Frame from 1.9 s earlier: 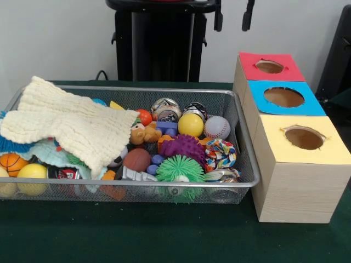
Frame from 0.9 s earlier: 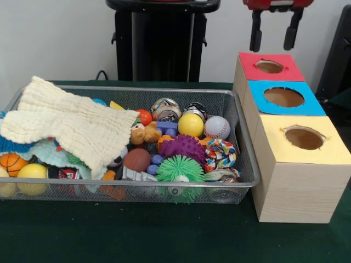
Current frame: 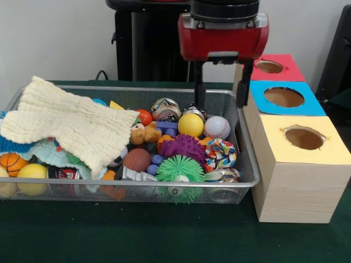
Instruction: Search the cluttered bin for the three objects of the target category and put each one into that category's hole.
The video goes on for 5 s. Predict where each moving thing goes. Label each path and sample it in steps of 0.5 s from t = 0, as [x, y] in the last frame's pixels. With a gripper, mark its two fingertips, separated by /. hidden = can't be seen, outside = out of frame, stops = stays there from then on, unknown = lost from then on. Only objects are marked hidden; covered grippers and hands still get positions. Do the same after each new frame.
gripper: [230, 106]/[200, 107] [195, 128]/[163, 129] [164, 153]/[131, 155] [136, 167]/[103, 173] [135, 137]/[102, 144] [126, 82]/[91, 88] [67, 50]/[32, 53] [42, 51]/[11, 52] [81, 53]/[53, 56] [108, 60]/[83, 63] [122, 70]/[98, 73]

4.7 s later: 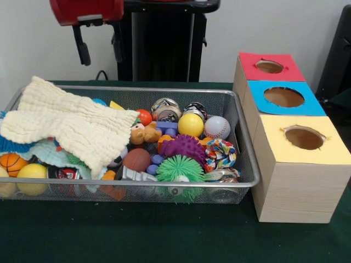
pale yellow cloth: [71, 122] [71, 122] [71, 122] [71, 122] [71, 122] [71, 122] [72, 122] [73, 127] [73, 128] [74, 128] [75, 131]
gripper: [112, 62]/[88, 65] [127, 74]/[104, 78] [135, 82]/[113, 87] [127, 94]/[105, 99] [103, 98]/[80, 103] [88, 107]/[65, 111] [98, 138]/[77, 142] [112, 152]/[92, 157] [101, 159]/[95, 160] [98, 158]/[98, 158] [99, 144]/[99, 144]

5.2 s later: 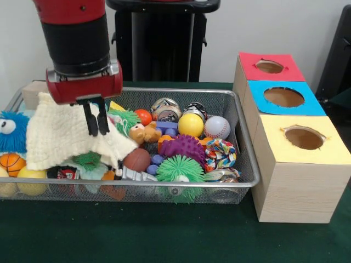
pale yellow cloth: [76, 133] [100, 139] [137, 126] [166, 119] [176, 115] [197, 107] [222, 106] [221, 113] [217, 122] [213, 131] [211, 143]
gripper: [97, 138]/[97, 138] [110, 107]/[110, 107] [163, 90]/[163, 90] [202, 82]/[202, 82] [214, 75]/[214, 75] [220, 57]/[220, 57] [252, 39]/[252, 39] [248, 53]/[248, 53] [229, 64]/[229, 64] [215, 80]/[215, 80] [225, 80]/[203, 84]

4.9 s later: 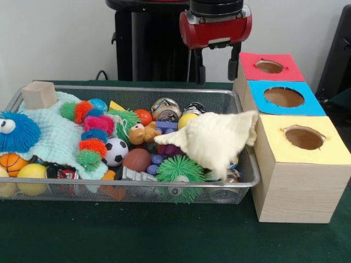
gripper: [222, 80]/[205, 84] [221, 81]/[199, 85] [198, 85]/[175, 88] [168, 96]/[144, 99] [144, 105]/[119, 108] [118, 110]/[91, 112] [95, 113]/[67, 114] [84, 138]/[56, 139] [81, 146]/[53, 148] [74, 161]/[44, 163] [83, 179]/[54, 182]

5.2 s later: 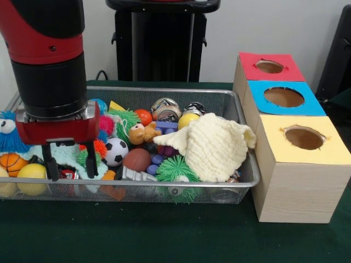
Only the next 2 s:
gripper: [83, 176]/[55, 179] [66, 144]/[39, 147] [56, 122]/[31, 124] [71, 109]/[46, 111] [78, 95]/[55, 98]

